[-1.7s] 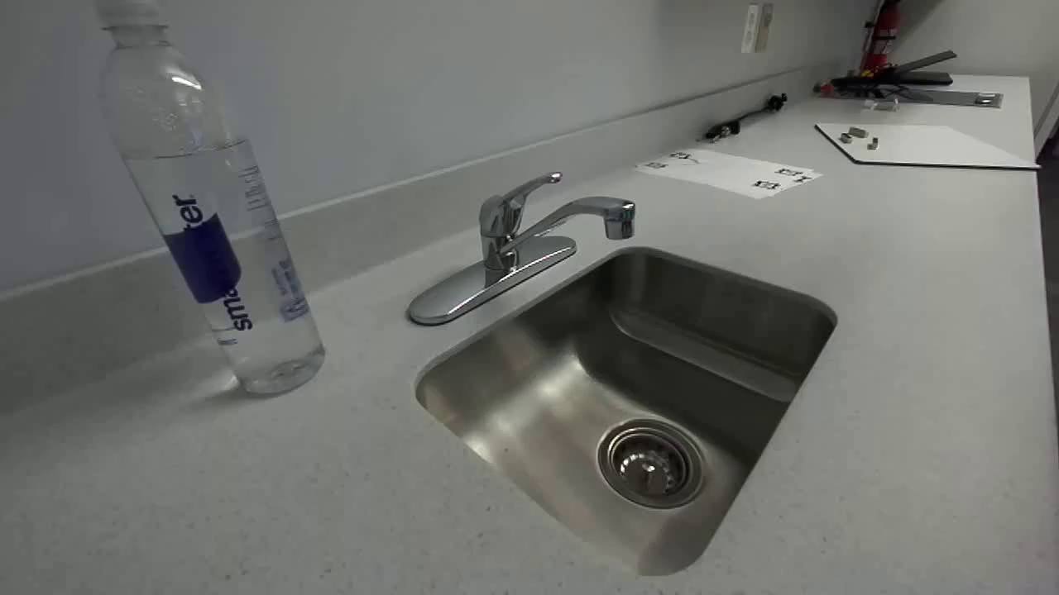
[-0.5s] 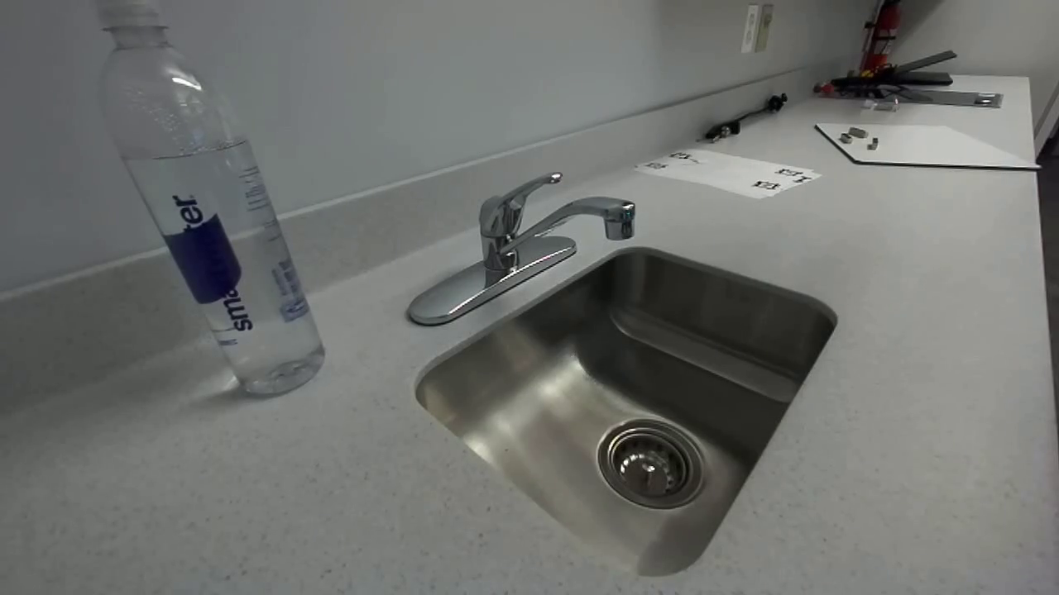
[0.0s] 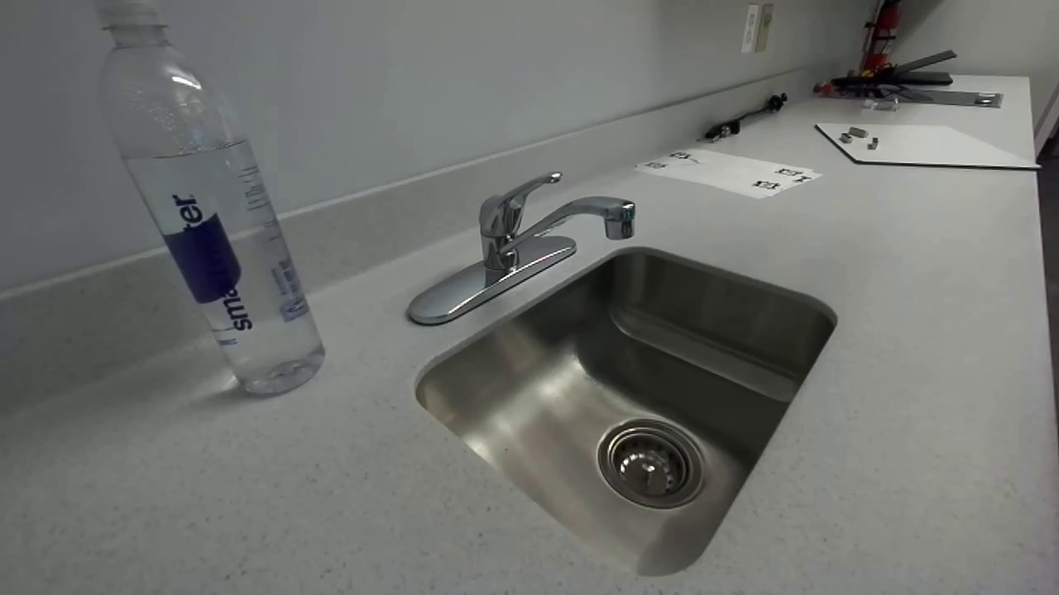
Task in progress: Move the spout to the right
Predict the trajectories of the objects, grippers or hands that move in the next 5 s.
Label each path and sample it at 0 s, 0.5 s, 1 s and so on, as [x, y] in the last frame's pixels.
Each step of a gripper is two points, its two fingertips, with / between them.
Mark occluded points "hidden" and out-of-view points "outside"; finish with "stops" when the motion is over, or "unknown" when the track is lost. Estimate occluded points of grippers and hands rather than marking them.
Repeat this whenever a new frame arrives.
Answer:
gripper: outside outside outside outside outside outside outside outside [839, 34]/outside [759, 70]/[851, 50] [669, 57]/[738, 37]

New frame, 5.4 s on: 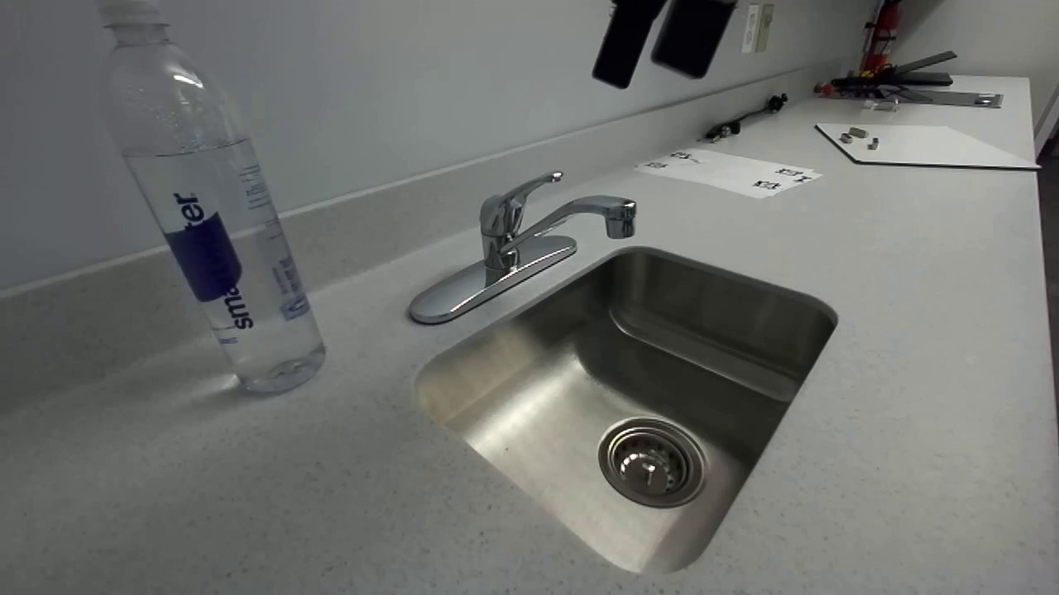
gripper: [609, 82]/[673, 69] [589, 91]/[643, 82] [589, 91]/[643, 82] [561, 127]/[610, 133] [503, 162]/[530, 180] [497, 202]/[501, 206] [515, 212]/[515, 212] [540, 218]/[540, 219] [548, 215]/[548, 215] [560, 246]/[560, 247] [582, 259]/[583, 259]

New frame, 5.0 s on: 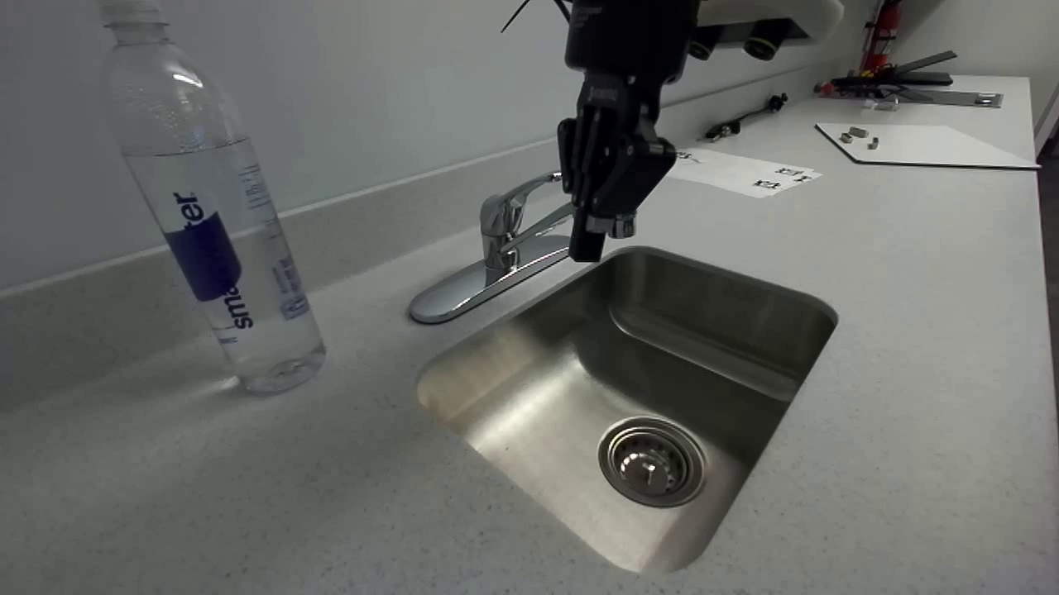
chrome faucet spout: [576, 215] [579, 214] [599, 207] [605, 200] [610, 194] [608, 189] [602, 186] stops
gripper: [582, 259]/[583, 259] [578, 236]/[578, 236] [619, 224]/[620, 225] [645, 210]/[645, 210] [651, 203]/[652, 203] [660, 189]/[660, 190] [678, 176]/[678, 176] [682, 170]/[683, 170] [662, 158]/[662, 159] [617, 128]/[617, 128] [593, 73]/[593, 73]

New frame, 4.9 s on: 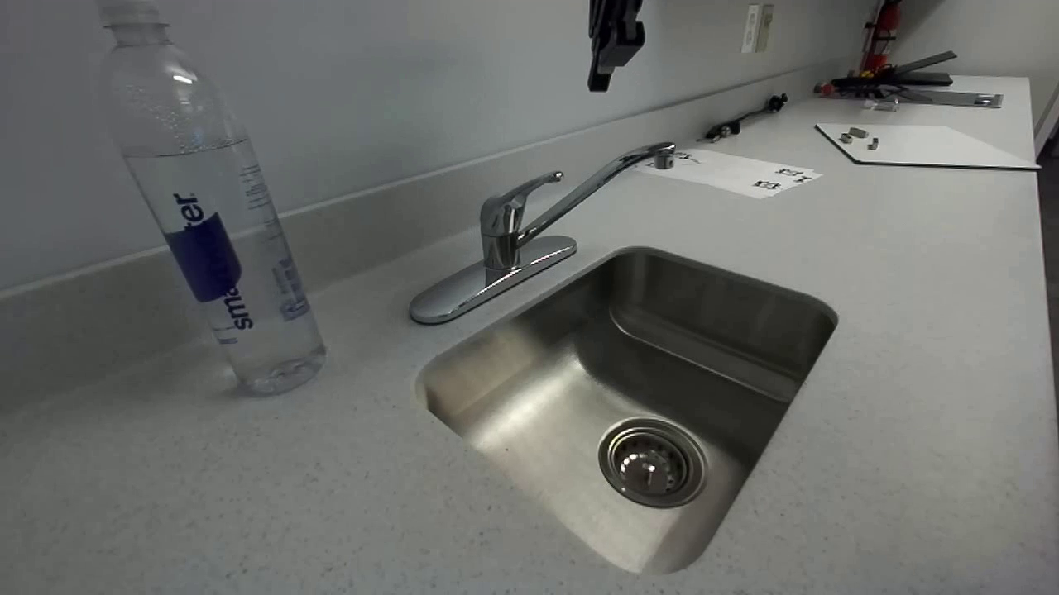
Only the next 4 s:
gripper: [595, 87]/[595, 87] [598, 41]/[598, 42] [628, 30]/[628, 31] outside/[672, 20] outside outside stops

